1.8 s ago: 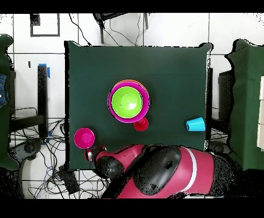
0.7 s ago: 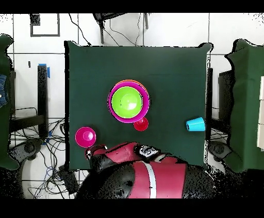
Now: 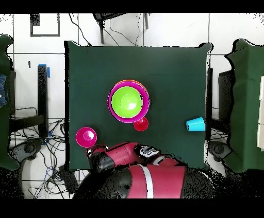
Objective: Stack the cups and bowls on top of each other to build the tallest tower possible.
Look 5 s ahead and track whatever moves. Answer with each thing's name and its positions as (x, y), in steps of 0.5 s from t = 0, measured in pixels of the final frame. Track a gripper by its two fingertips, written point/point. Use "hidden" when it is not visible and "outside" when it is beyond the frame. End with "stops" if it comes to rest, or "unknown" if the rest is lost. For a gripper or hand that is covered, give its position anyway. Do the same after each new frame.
small pink bowl: (87, 137) (87, 137) (87, 137) (87, 137) (87, 137) (87, 137) (87, 137) (88, 133) (87, 130) (85, 129) (83, 129)
gripper: (92, 147)/(100, 145) (92, 150)/(100, 148) (92, 155)/(100, 154) (92, 156)/(100, 154) (91, 157)/(99, 155) (91, 143)/(99, 141) (92, 131)/(100, 130) (93, 125)/(100, 124) (92, 125)/(99, 124) (93, 123)/(94, 123) (93, 123)/(94, 123)

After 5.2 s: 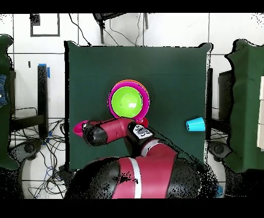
small pink bowl: (83, 129) (81, 133) (80, 144) (87, 151) (92, 147) (91, 137) (75, 146) (61, 160) (59, 163) (71, 156) (76, 151)
gripper: (92, 123)/(93, 123) (87, 128)/(87, 128) (84, 139)/(84, 139) (94, 146)/(94, 146) (103, 143)/(103, 143) (103, 132)/(103, 132) (85, 138)/(85, 138) (69, 149)/(69, 149) (67, 152)/(67, 152) (76, 147)/(76, 147) (81, 143)/(81, 143)

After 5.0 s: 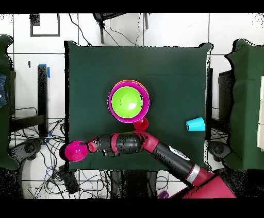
small pink bowl: (76, 151) (79, 151) (80, 154) (82, 154) (85, 152) (83, 152) (84, 147) (87, 137) (99, 125) hidden hidden
green bowl: (127, 102) (127, 102) (127, 102) (127, 102) (127, 101) (126, 99) (127, 98) stops
red cup: (141, 124) (142, 123) (142, 123) (144, 121) (146, 120) (144, 121) stops
gripper: (81, 143)/(81, 143) (82, 141)/(82, 141) (82, 145)/(82, 145) (85, 145)/(85, 145) (87, 144)/(87, 144) (85, 142)/(85, 142) (89, 135)/(89, 135) (93, 127)/(93, 127) (105, 116)/(105, 116) (106, 111)/(106, 111) (107, 112)/(107, 112)

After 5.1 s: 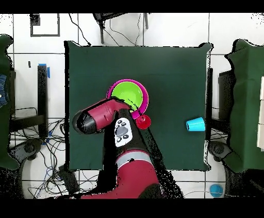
gripper: (106, 113)/(106, 113) (101, 120)/(101, 120) (80, 127)/(80, 127) (85, 120)/(85, 120) (102, 112)/(102, 112) (105, 100)/(105, 100) (106, 95)/(106, 95) (106, 94)/(106, 94) (108, 93)/(108, 93) (111, 94)/(111, 94) (122, 94)/(122, 94)

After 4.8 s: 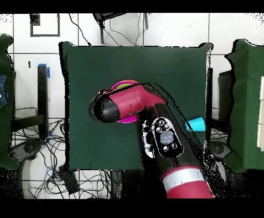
small pink bowl: (108, 100) (104, 103) (91, 107) (72, 117) (66, 120) (65, 120) (68, 119) (74, 123) (78, 128) (79, 135) (82, 136)
gripper: (117, 93)/(117, 93) (122, 96)/(122, 96) (100, 102)/(100, 102) (80, 109)/(80, 109) (71, 112)/(71, 112) (72, 111)/(72, 111) (73, 107)/(73, 107) (77, 110)/(77, 110) (81, 116)/(81, 116) (80, 124)/(80, 124) (81, 128)/(81, 128)

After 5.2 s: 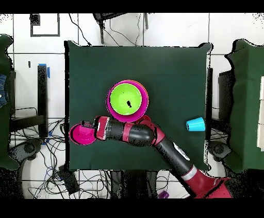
small pink bowl: (84, 134) (86, 126) (87, 122) (85, 115) (88, 107) (90, 105) (93, 103) (96, 100) (99, 95) (103, 90) (105, 88)
green bowl: (126, 99) (125, 98) (124, 96) (120, 91) (125, 93) stops
large magenta bowl: (127, 101) (126, 100) (126, 99) (123, 93) (125, 94) stops
gripper: (82, 126)/(82, 126) (85, 116)/(85, 116) (87, 112)/(87, 112) (84, 104)/(84, 104) (87, 96)/(87, 96) (88, 94)/(88, 94) (91, 92)/(91, 92) (95, 90)/(95, 90) (98, 83)/(98, 83) (102, 78)/(102, 78) (107, 71)/(107, 71)

